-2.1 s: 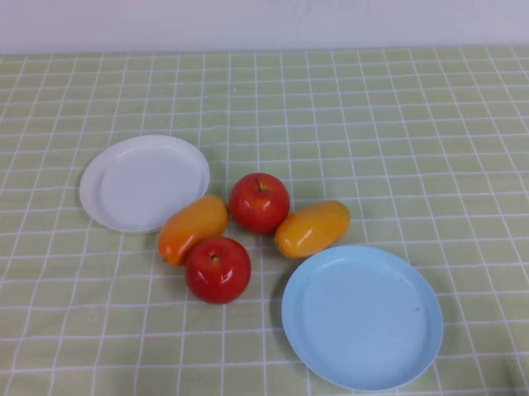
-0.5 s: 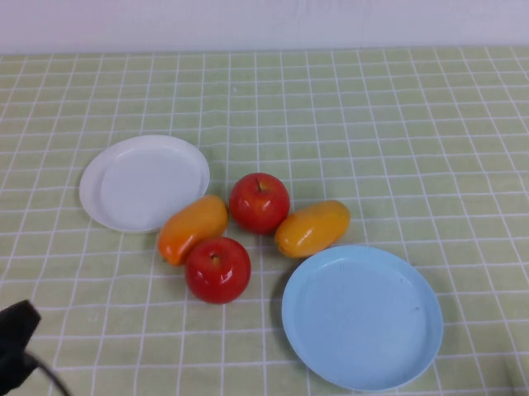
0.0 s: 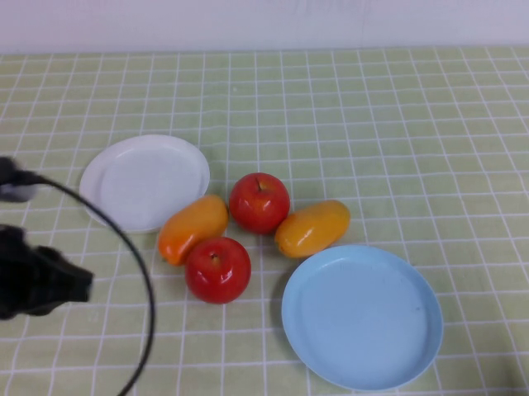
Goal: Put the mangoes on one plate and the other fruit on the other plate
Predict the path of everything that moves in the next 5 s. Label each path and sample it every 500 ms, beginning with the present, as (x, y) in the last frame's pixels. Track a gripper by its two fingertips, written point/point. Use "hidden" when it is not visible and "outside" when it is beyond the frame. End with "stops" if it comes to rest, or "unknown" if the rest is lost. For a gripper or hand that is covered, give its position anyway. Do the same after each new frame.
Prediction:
red apple: (217, 270) (217, 270) (217, 270) (217, 270) (217, 270) (217, 270) (217, 269) (218, 268) (224, 261) (242, 240) (240, 295)
robot's left gripper: (81, 285)/(81, 285) (191, 273)/(192, 273) (191, 229)/(223, 278) (202, 246)/(229, 294) (211, 240)/(238, 287) (207, 232)/(232, 280) (210, 237)/(237, 284) (211, 239)/(236, 285) (214, 242)/(233, 276) (188, 145)/(202, 163) (163, 151)/(183, 169)

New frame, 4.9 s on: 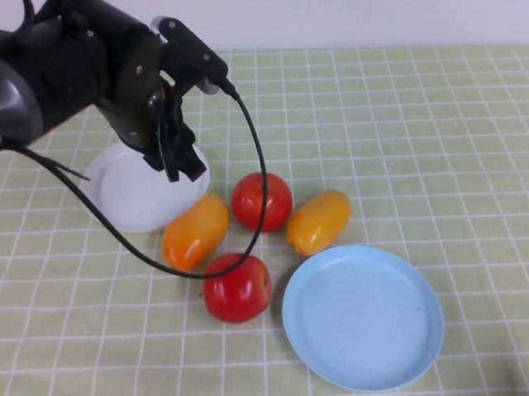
red apple: (237, 287) (253, 326) (269, 365) (285, 388) (270, 374) (268, 375) (279, 378) stops
robot's left gripper: (156, 139)/(171, 154) (192, 207)/(224, 236) (205, 224)/(234, 257) (227, 348)/(251, 394) (200, 268)/(227, 309) (213, 286)/(243, 325) (251, 293)/(284, 347) (280, 330)/(314, 393) (261, 339)/outside (263, 347)/outside (270, 361)/outside

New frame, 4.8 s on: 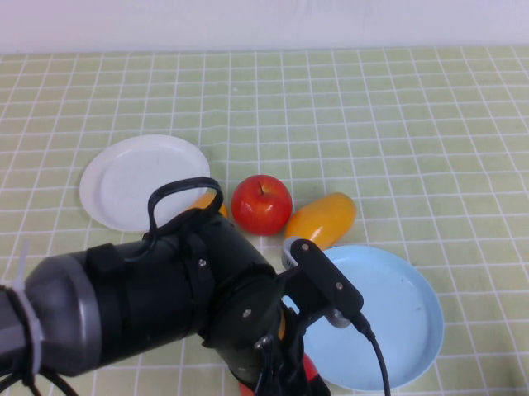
red apple: (278, 379) (275, 376) (273, 372) (272, 370) (276, 376) (280, 382) (285, 380) (293, 384) (248, 306) (203, 228) (159, 150)
robot's left gripper: (266, 354)/outside (272, 362)/outside (271, 356)/(295, 392) (255, 327)/(274, 355) (266, 334)/(309, 394) (279, 355)/outside (269, 356)/outside (272, 359)/outside (267, 351)/outside (204, 282)/(238, 327) (124, 143)/(170, 170)

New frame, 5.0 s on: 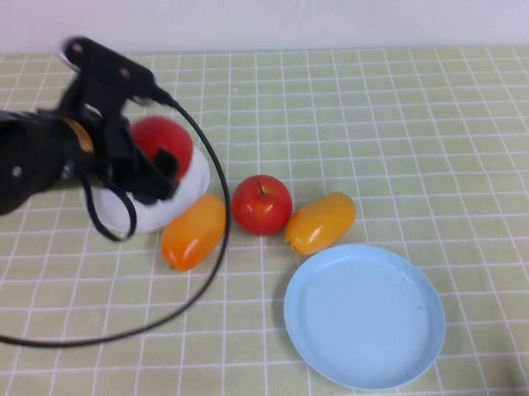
red apple: (159, 150) (135, 154) (134, 166) (142, 170) (149, 170) (148, 169) (148, 169) (150, 170) (150, 170) (151, 170) (160, 170)
red apple: (261, 205) (261, 205) (261, 205) (261, 205) (261, 205) (261, 205) (262, 205) (264, 205) (226, 175) (165, 133) (136, 155)
robot's left gripper: (124, 143)/(170, 170) (96, 131)/(139, 145) (106, 167)/(152, 182) (93, 113)/(149, 122) (226, 149)/(275, 172) (240, 167)/(285, 189) (245, 184)/(286, 208) (249, 186)/(282, 206) (246, 143)/(281, 164) (123, 96)/(162, 119) (38, 104)/(86, 115)

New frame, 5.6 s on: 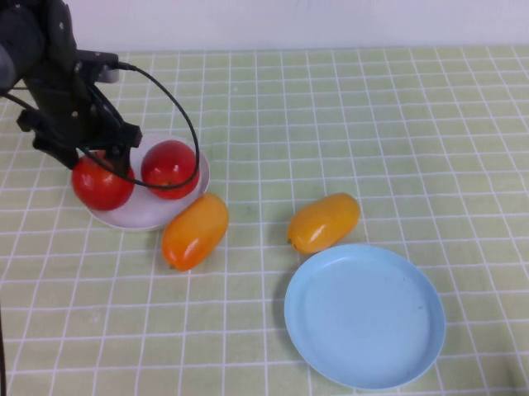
red apple: (170, 169) (173, 160) (176, 150) stops
red apple: (103, 181) (113, 183) (124, 186) stops
robot's left gripper: (80, 163)/(120, 170) (98, 157)/(145, 164) (61, 71)/(80, 75) outside outside outside outside outside stops

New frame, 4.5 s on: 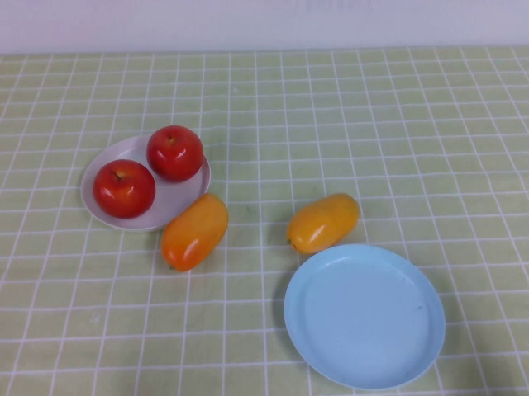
orange mango: (194, 232) (194, 232) (194, 232) (194, 232) (194, 232) (190, 232) (186, 234) (195, 238) (253, 221) (305, 259) (352, 312)
robot's right gripper: outside outside (506, 237)/(506, 237) (262, 222)/(269, 221) (174, 209)/(230, 216) (179, 228)/(230, 240) (172, 215)/(222, 229) (174, 230)/(215, 240) (207, 205)/(255, 199) (330, 288)/(378, 275) (322, 312)/(370, 296)

